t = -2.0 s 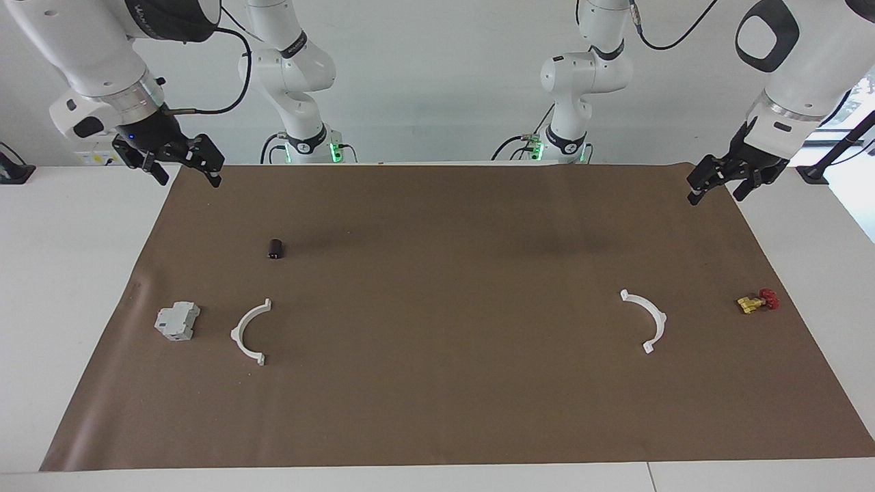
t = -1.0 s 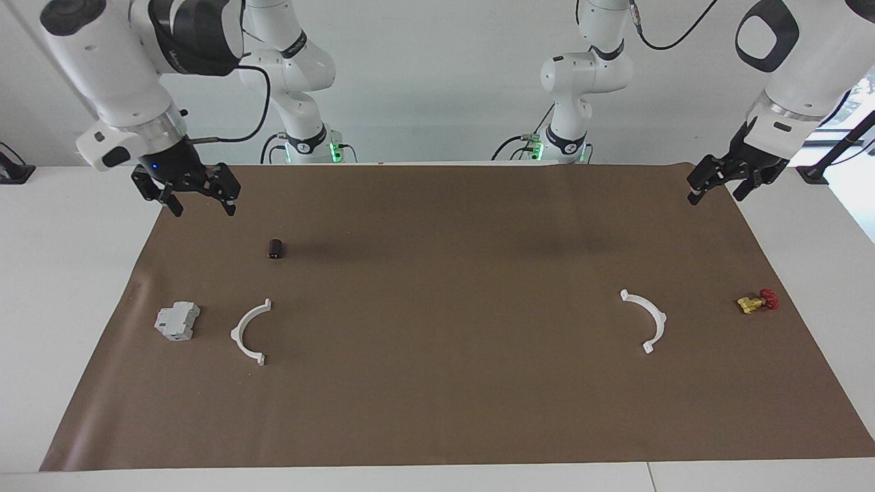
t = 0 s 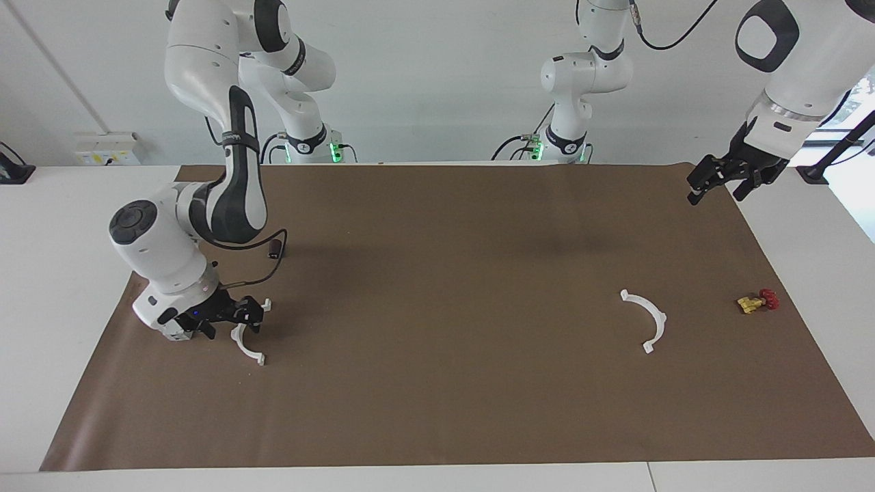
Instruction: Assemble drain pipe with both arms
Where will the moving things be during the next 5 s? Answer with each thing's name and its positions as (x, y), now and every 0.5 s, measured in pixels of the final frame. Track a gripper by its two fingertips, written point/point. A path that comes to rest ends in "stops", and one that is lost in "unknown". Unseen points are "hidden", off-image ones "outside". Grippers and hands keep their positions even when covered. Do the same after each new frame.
white half-ring pipe clamp: (250, 332) (250, 332) (250, 332) (250, 332) (251, 331) (256, 326) (341, 305) (400, 304) (457, 304) stops
robot's left gripper: (694, 202)/(737, 199) (694, 202)/(737, 199) (694, 202)/(737, 199) (694, 202)/(737, 199) (694, 202)/(737, 199) (694, 202)/(737, 199) (694, 202)/(737, 199) (693, 200)/(735, 196) (688, 241)/(729, 236) (662, 300)/(698, 296) (644, 321)/(673, 317)
robot's right gripper: (213, 336)/(255, 330) (219, 341)/(255, 334) (222, 341)/(253, 335) (227, 340)/(250, 336) (232, 339)/(241, 338) (234, 334)/(243, 332) (321, 313)/(331, 311) (429, 298)/(437, 297) (445, 307)/(453, 307) stops

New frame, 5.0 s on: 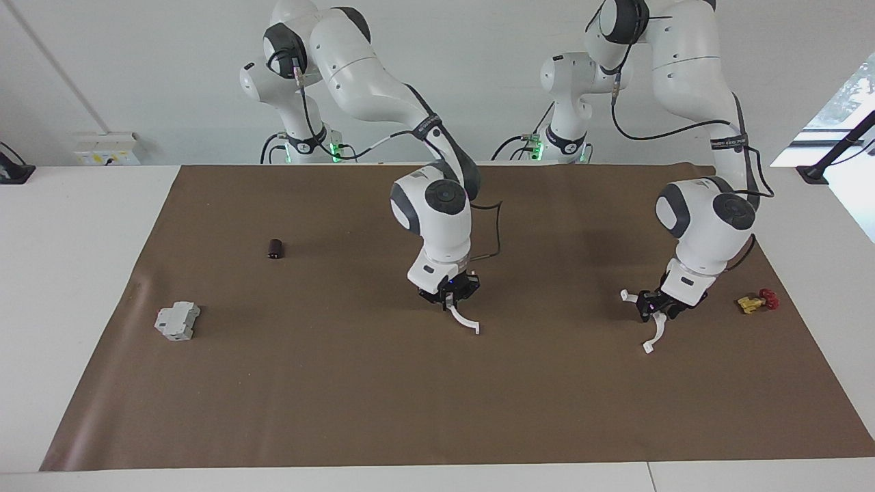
white half-ring pipe clamp: (645, 320) (647, 317) (609, 312) (546, 306) (510, 305) (497, 302) stops
robot's left gripper: (645, 321)/(671, 318) (655, 320)/(663, 319) (628, 311)/(637, 310) (554, 305)/(562, 304) (516, 305)/(524, 303) (503, 300)/(511, 299) (502, 300)/(510, 299) (501, 302)/(509, 301) (502, 302)/(509, 301) (497, 302)/(514, 300) (512, 305)/(549, 298)
robot's right gripper: (445, 309)/(453, 308) (450, 308)/(458, 306) (419, 303)/(457, 299) (286, 258)/(334, 260) (195, 197)/(245, 198) (197, 201)/(246, 201) stops

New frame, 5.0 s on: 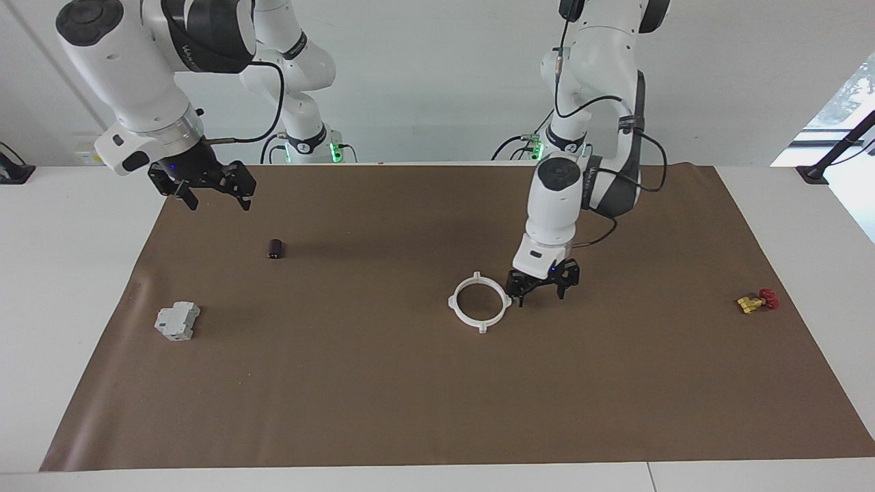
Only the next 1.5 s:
robot's left gripper: (520, 305)/(557, 298) (593, 291)/(632, 283) (659, 241)/(702, 236) (701, 209)/(744, 205)
robot's right gripper: (196, 206)/(244, 206) (196, 206)/(245, 206) (192, 197)/(242, 196) (184, 191)/(233, 191)

